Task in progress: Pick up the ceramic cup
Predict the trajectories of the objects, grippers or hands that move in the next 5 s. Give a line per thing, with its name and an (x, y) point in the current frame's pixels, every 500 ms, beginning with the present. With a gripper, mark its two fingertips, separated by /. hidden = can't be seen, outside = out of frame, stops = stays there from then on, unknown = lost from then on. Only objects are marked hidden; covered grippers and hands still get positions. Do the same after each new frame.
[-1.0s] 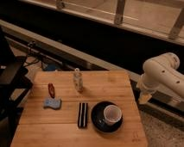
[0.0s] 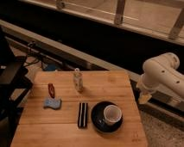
robot's right gripper: (141, 104)/(137, 87) (141, 104)/(137, 87) (141, 104)/(137, 87) (141, 104)/(137, 87) (141, 104)/(137, 87) (141, 104)/(137, 87) (141, 103)/(136, 86) (128, 105)/(122, 88) (124, 105)/(118, 88) stops

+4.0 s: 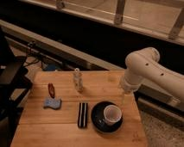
robot's right gripper: (124, 105)/(118, 88) (124, 105)/(118, 88) (123, 105)/(118, 88) (123, 105)/(118, 88) (123, 105)/(118, 88) (123, 106)/(118, 89) (119, 111)/(113, 94) (117, 112)/(112, 96) (117, 111)/(112, 95) (118, 111)/(112, 95) (116, 112)/(111, 96)

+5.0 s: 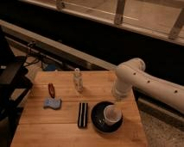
robot's right gripper: (116, 112)/(111, 96) (113, 117)/(108, 101) (113, 117)/(108, 101) (113, 117)/(108, 101) (112, 119)/(107, 104) (112, 118)/(108, 105) (111, 114)/(109, 109) (110, 112)/(110, 110) stops

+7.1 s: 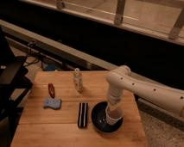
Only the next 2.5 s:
white cup: (114, 114) (114, 114) (114, 108) (113, 101) (113, 99) (113, 100)
robot's right gripper: (110, 111)/(109, 109) (110, 110)/(109, 109) (109, 108)/(109, 107) (108, 96)/(107, 94) (108, 93)/(107, 92) (108, 94)/(107, 92)

